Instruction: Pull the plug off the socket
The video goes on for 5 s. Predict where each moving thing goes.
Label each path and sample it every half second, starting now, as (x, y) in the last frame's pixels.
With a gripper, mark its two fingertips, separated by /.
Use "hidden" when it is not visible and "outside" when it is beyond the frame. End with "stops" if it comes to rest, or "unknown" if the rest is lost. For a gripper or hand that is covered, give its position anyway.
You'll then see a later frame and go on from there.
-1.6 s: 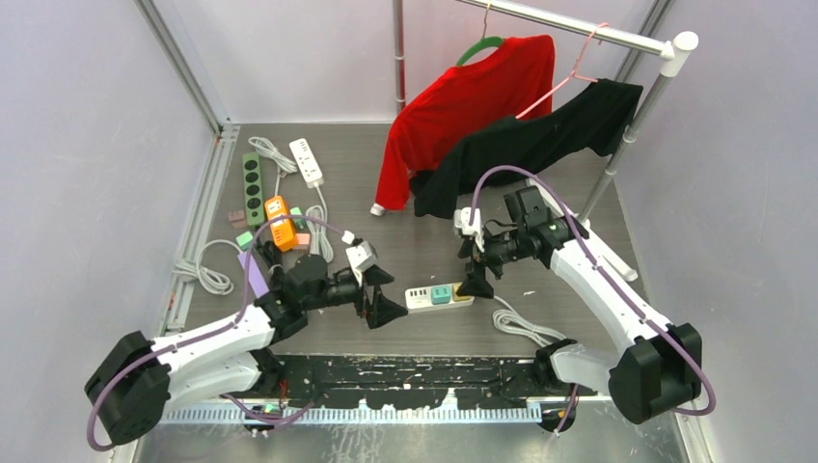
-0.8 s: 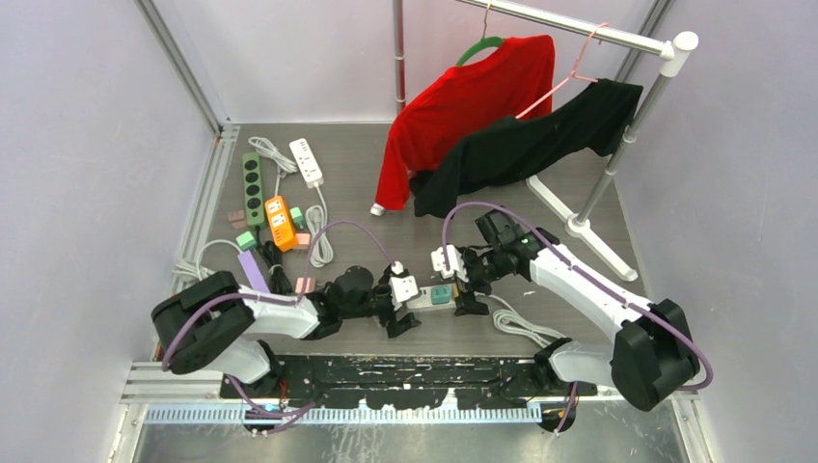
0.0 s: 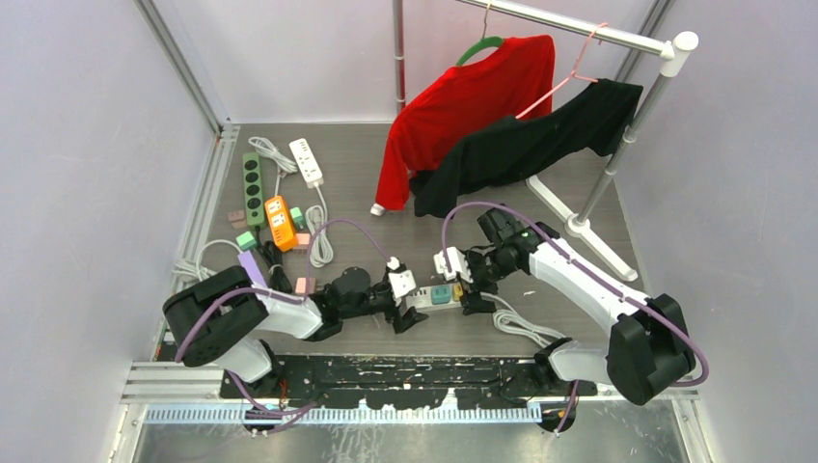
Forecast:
robot's left gripper: (418, 282)/(428, 315) (426, 281)/(434, 312) (431, 286)/(438, 313) (435, 292)/(439, 310) (433, 293)/(437, 310) (435, 294)/(439, 311) (438, 295)/(442, 312) (442, 294)/(445, 311) (443, 292)/(447, 308) (444, 291)/(448, 307) (427, 287)/(437, 312)
robot's right gripper: (464, 313)/(455, 280) (465, 302)/(461, 285) (464, 301)/(461, 288) (464, 302)/(461, 290) (465, 300)/(462, 289) (462, 301)/(460, 290) (465, 305)/(462, 294) (471, 304)/(468, 293) (472, 298)/(471, 287) (458, 314)/(454, 303) (470, 301)/(467, 290)

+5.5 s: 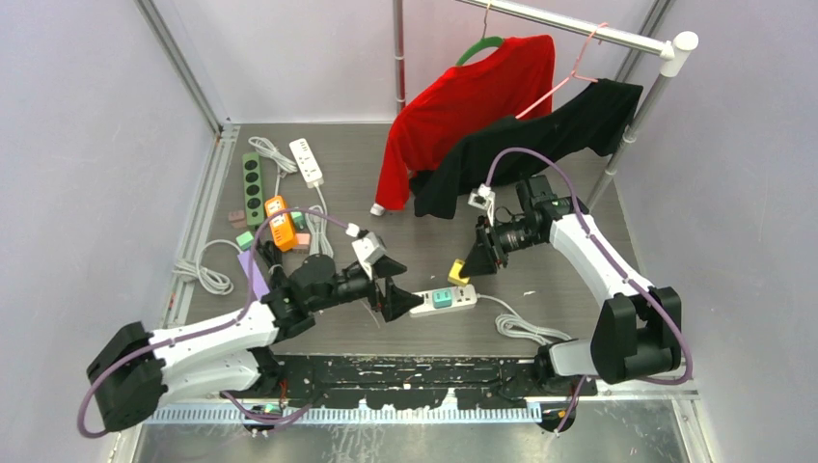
robot's left gripper: (407, 269)/(423, 297) (418, 273)/(448, 288) (441, 266)/(470, 285) (445, 261)/(462, 270) (445, 259)/(462, 269) (426, 267)/(439, 274) (339, 248)/(354, 249) (296, 260)/(309, 255) (288, 273)/(315, 262) (319, 257)/(350, 248) (394, 285)/(410, 316)
robot's right gripper: (459, 274)/(461, 269) (455, 266)/(459, 265) (455, 264)/(459, 264) (454, 261)/(458, 260) (455, 260)/(459, 259) (453, 265)/(466, 258) (457, 267)/(470, 257) (457, 268)/(470, 257) (457, 268)/(470, 256) (464, 284)/(471, 258) (468, 325)/(460, 288)

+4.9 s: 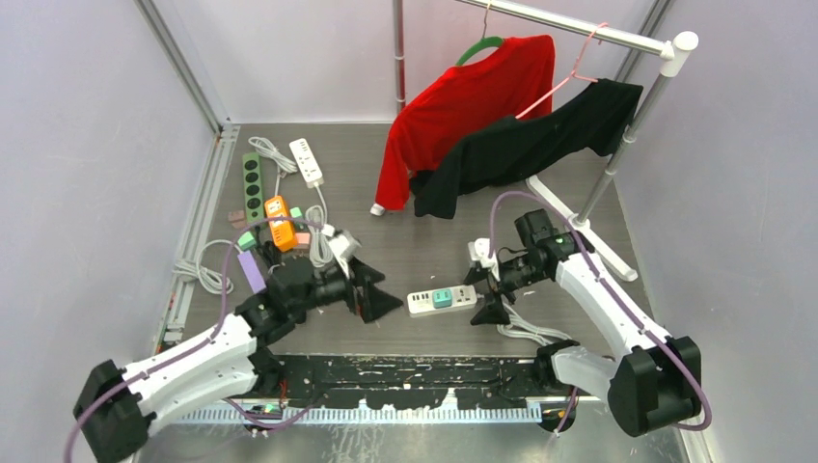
robot's left gripper: (384, 276)/(402, 298) (398, 291)/(410, 329) (417, 289)/(427, 319) (422, 291)/(430, 313) (427, 295)/(432, 314) (429, 295)/(434, 312) (431, 292)/(436, 309) (429, 291)/(435, 307) (418, 283)/(432, 309) (402, 280)/(421, 301) (416, 283)/(444, 298)
robot's right gripper: (470, 321)/(464, 284) (454, 317)/(446, 280) (445, 316)/(438, 284) (441, 311)/(438, 296) (441, 308)/(438, 296) (447, 306)/(445, 295) (446, 298)/(445, 287) (453, 313)/(449, 302) (454, 297)/(452, 287) (448, 285)/(450, 278) (448, 285)/(452, 280)

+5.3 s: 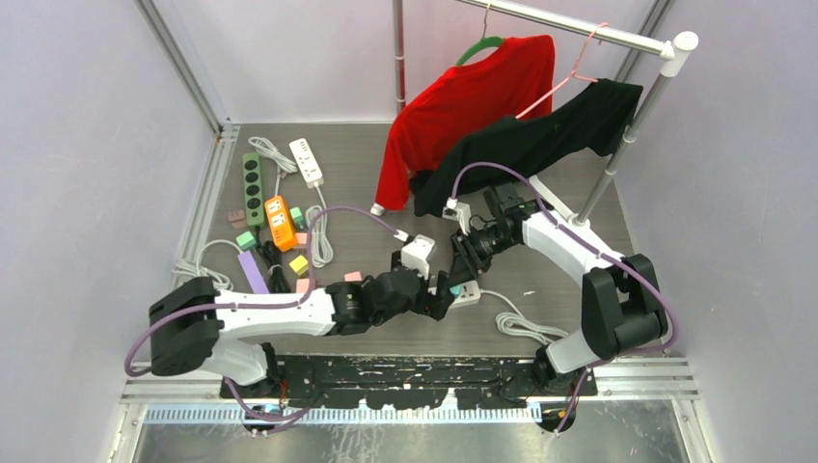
teal plug: (452, 285) hidden hidden hidden hidden hidden hidden hidden hidden (288, 271) (288, 271)
robot's left gripper: (424, 281)/(453, 296) (443, 281)/(461, 288) (441, 280)/(462, 288) (445, 280)/(459, 286) (414, 290)/(427, 297) (347, 254)/(362, 256) (299, 263)/(313, 259) (277, 274)/(309, 255) (304, 220)/(333, 196) (378, 183)/(406, 159) (372, 184)/(401, 165)
robot's right gripper: (448, 284)/(452, 279) (448, 283)/(452, 279) (448, 283)/(452, 278) (448, 282)/(452, 277) (448, 288)/(455, 275) (449, 289)/(455, 276) (449, 289)/(455, 276) (450, 289)/(455, 276) (455, 290)/(461, 274) (475, 275)/(483, 261) (478, 273)/(486, 259)

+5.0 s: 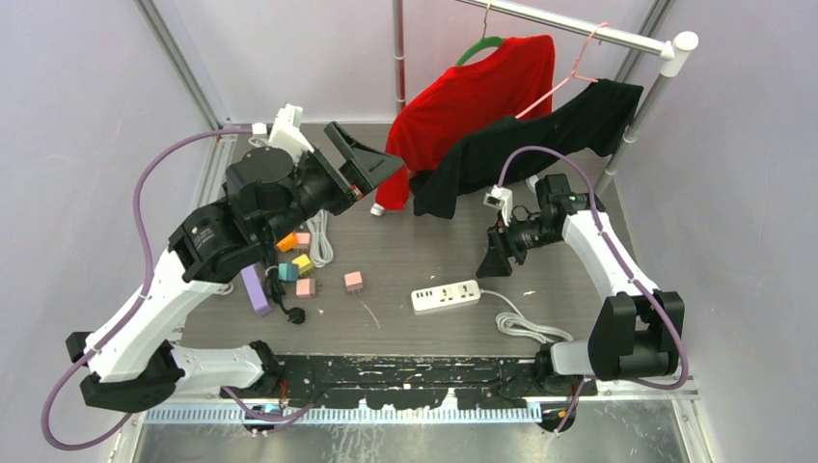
white power strip: (446, 297) (446, 297) (446, 297) (444, 297) (441, 298) (374, 261) (340, 244) stops
robot's left gripper: (373, 181)/(401, 160) (378, 261)/(406, 276) (424, 295)/(430, 334) (440, 282)/(444, 314) (433, 289)/(437, 307) (365, 241)/(380, 251) (322, 248)/(340, 248) (314, 251)/(350, 248) (324, 227)/(356, 235) (301, 179)/(334, 193) (256, 181)/(293, 200)
robot's right gripper: (477, 274)/(485, 260) (486, 271)/(495, 251) (487, 274)/(496, 252) (487, 277)/(495, 254) (487, 278)/(495, 254) (487, 278)/(494, 255) (487, 278)/(494, 255) (487, 278)/(494, 255) (489, 269)/(501, 243) (523, 196)/(564, 173) (542, 168)/(591, 149)

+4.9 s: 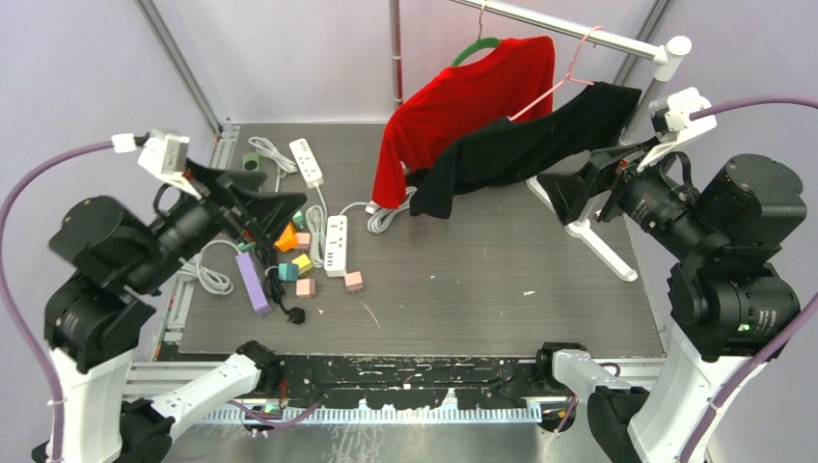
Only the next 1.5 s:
robot's left gripper: (271, 172)/(308, 189) (257, 189)/(294, 208) (272, 198)/(308, 216) (279, 196)/(315, 216)

